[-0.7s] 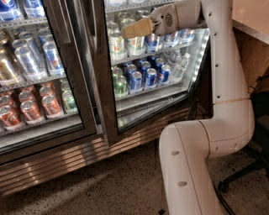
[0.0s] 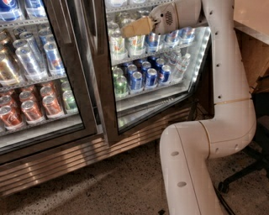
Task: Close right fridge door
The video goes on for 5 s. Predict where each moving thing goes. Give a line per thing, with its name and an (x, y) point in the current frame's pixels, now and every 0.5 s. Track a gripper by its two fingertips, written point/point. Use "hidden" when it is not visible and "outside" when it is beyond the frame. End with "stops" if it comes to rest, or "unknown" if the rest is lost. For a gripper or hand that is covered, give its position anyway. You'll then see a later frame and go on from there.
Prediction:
robot gripper: (124, 35)/(123, 31) (126, 35)/(125, 31) (127, 39)/(126, 35) (127, 43)/(126, 38) (128, 43)/(127, 39) (130, 44)/(128, 40) (129, 44)/(128, 40) (129, 45)/(128, 41) (130, 47)/(129, 43) (149, 59)/(148, 55) (170, 70)/(170, 65)

